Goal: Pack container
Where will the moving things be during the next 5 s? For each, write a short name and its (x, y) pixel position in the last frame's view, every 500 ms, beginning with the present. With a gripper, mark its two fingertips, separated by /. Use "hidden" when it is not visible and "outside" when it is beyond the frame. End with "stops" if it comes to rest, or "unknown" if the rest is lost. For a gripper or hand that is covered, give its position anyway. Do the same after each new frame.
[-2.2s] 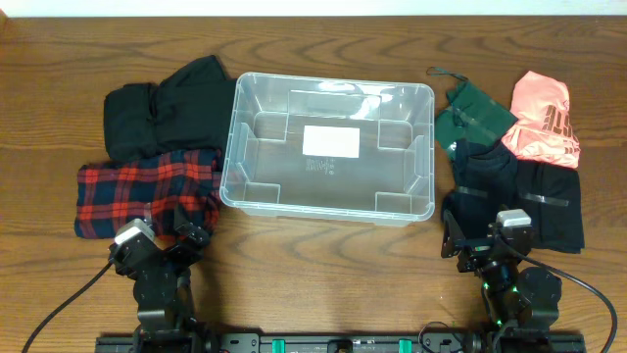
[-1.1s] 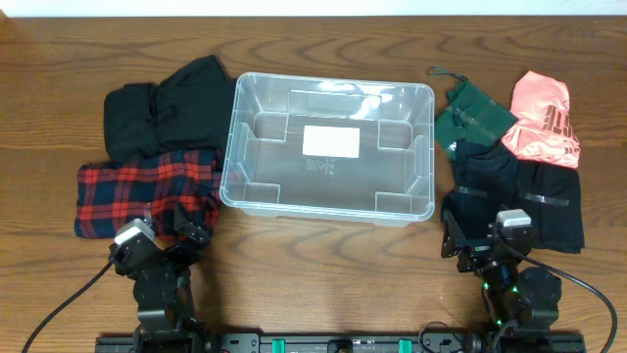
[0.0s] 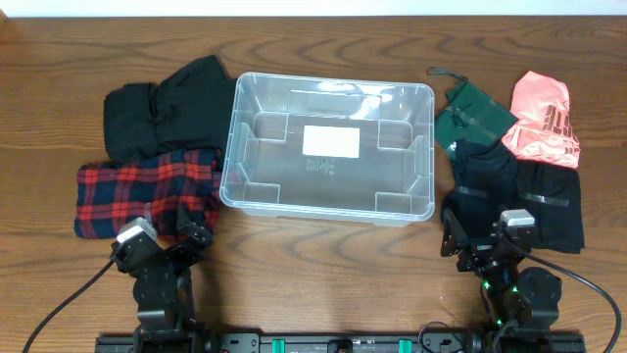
black taped folded garment: (547, 206) (547, 206) (547, 206) (547, 206) (547, 205) (547, 204) (556, 143) (465, 98) (383, 123) (371, 146) (369, 152)
robot's left gripper: (139, 226)/(182, 203) (144, 208)/(192, 188) (142, 199)/(192, 177) stops
robot's right gripper: (448, 210)/(496, 207) (463, 190)/(515, 193) (472, 168)/(527, 169) (572, 183)/(616, 217) (560, 188)/(595, 218) (557, 199)/(558, 200) (618, 124)/(619, 125) (463, 82)/(465, 82) (381, 119)/(382, 119) (358, 123)/(400, 135) (483, 103)/(535, 131)

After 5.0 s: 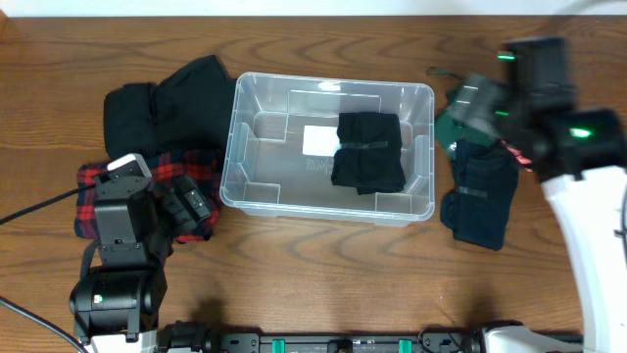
navy taped folded garment: (481, 194) (481, 194) (481, 194) (478, 194) (489, 132) (398, 101) (323, 123) (309, 149) (307, 154) stops
green taped folded garment: (473, 126) (473, 126) (473, 126) (473, 126) (473, 126) (473, 126) (473, 126) (473, 126) (473, 126) (469, 126) (435, 107)
robot's right gripper: (483, 103)/(535, 131) (471, 180)/(508, 205) (461, 193)/(497, 218) (478, 207)/(482, 210) (509, 142)/(513, 144) (392, 111)/(395, 111) (312, 155)/(320, 156) (310, 105)/(360, 104) (471, 96)/(513, 124) (449, 135)/(480, 160) (471, 133)/(471, 134)

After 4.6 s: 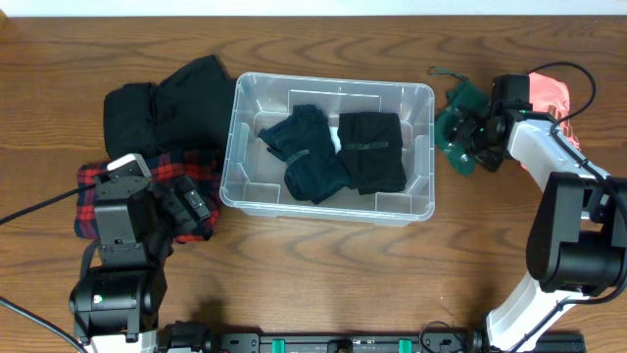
green taped folded garment: (468, 126) (427, 102) (385, 78) (271, 132) (275, 157) (277, 158) (280, 159) (282, 160) stops
robot's right gripper: (452, 137)/(474, 155) (481, 116)/(481, 117) (405, 98)/(407, 98) (281, 159)/(283, 159) (271, 163)/(314, 155) (277, 128)/(284, 125) (265, 161)/(274, 157) (284, 116)/(329, 100) (514, 84)/(564, 105) (542, 124)/(585, 144) (535, 144)/(544, 148)

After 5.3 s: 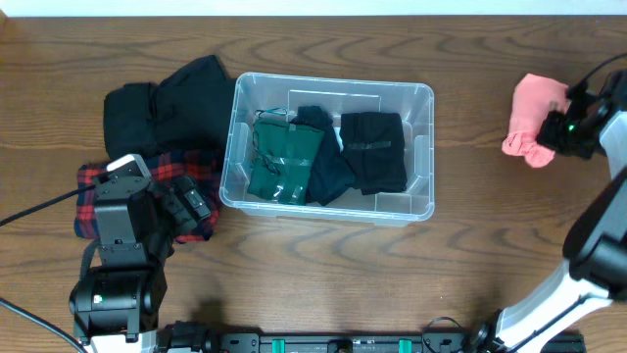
pink printed shirt: (536, 120) (487, 68) (371, 134) (364, 160) stops
red plaid flannel garment: (149, 195) (149, 195) (149, 195) (149, 195) (149, 195) (149, 195) (149, 195) (149, 195) (142, 190) (129, 181) (116, 172)
robot's left gripper: (144, 200)/(192, 177) (144, 200)/(193, 177) (145, 200)/(193, 177) (145, 200)/(193, 177) (145, 200)/(194, 177) (145, 200)/(194, 177) (117, 215)/(161, 182) (127, 254)/(144, 207) (142, 232)/(155, 191) (150, 210)/(153, 202) (120, 170)/(121, 167)
robot's right gripper: (543, 133)/(543, 133) (471, 94)/(471, 94) (367, 166)/(367, 166) (339, 169)/(383, 169) (330, 129)/(378, 121) (338, 165)/(352, 162) (339, 123)/(385, 112) (398, 124)/(449, 116) (402, 124)/(453, 117) (402, 127)/(453, 119) (431, 119)/(487, 113)

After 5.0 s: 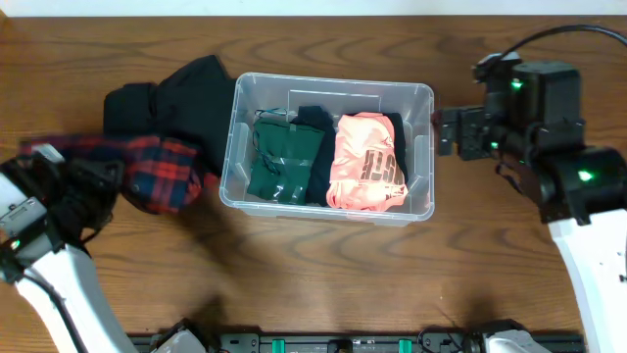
red plaid flannel garment: (116, 172) (151, 121) (223, 118) (268, 116) (292, 122) (294, 145) (300, 154) (305, 159) stops
robot's left gripper: (117, 164)/(118, 162) (148, 120)/(149, 118) (228, 119)/(230, 117) (286, 109)/(288, 107) (304, 124)/(305, 122) (302, 164)/(318, 140) (277, 126)/(297, 112) (252, 139)/(256, 137) (270, 163)/(273, 162) (175, 130)/(216, 106) (140, 164)/(160, 129)
robot's right gripper: (436, 118)/(492, 113) (491, 116)/(552, 121) (490, 117)/(552, 122) (487, 118)/(548, 123) (487, 118)/(547, 123) (486, 119)/(547, 124) (486, 119)/(547, 124) (485, 119)/(546, 124) (483, 118)/(543, 123) stops

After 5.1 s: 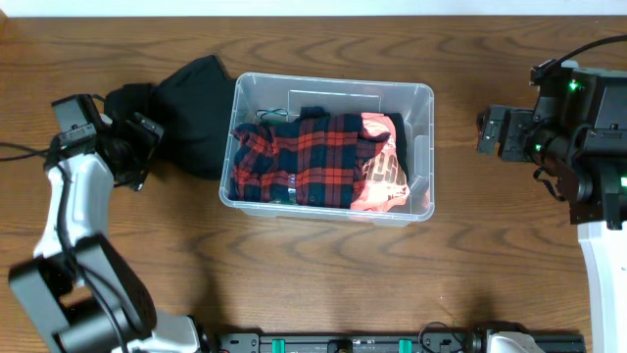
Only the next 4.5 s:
pink printed shirt: (369, 163) (369, 163) (369, 163) (369, 163) (369, 163) (370, 163) (372, 162) (375, 160) (381, 157) (386, 155)
red plaid flannel garment: (307, 160) (307, 160) (307, 160) (307, 160) (307, 160) (307, 160) (308, 159) (313, 157) (318, 154) (323, 152)
large black garment: (172, 118) (174, 118) (177, 103) (156, 71) (236, 96) (324, 136) (333, 140) (336, 137) (339, 134) (342, 131)
clear plastic bin: (328, 147) (328, 147) (328, 147) (328, 147) (328, 147) (328, 147) (330, 146) (334, 145) (340, 142) (346, 140)
robot's left gripper: (148, 162)/(165, 128) (172, 153)/(183, 121) (182, 120)/(183, 119) (147, 62)/(148, 61) (268, 108)/(269, 108) (327, 135)/(328, 133) (335, 147)/(342, 140) (320, 127)/(344, 109) (304, 148)/(310, 145) (308, 151)/(321, 146)

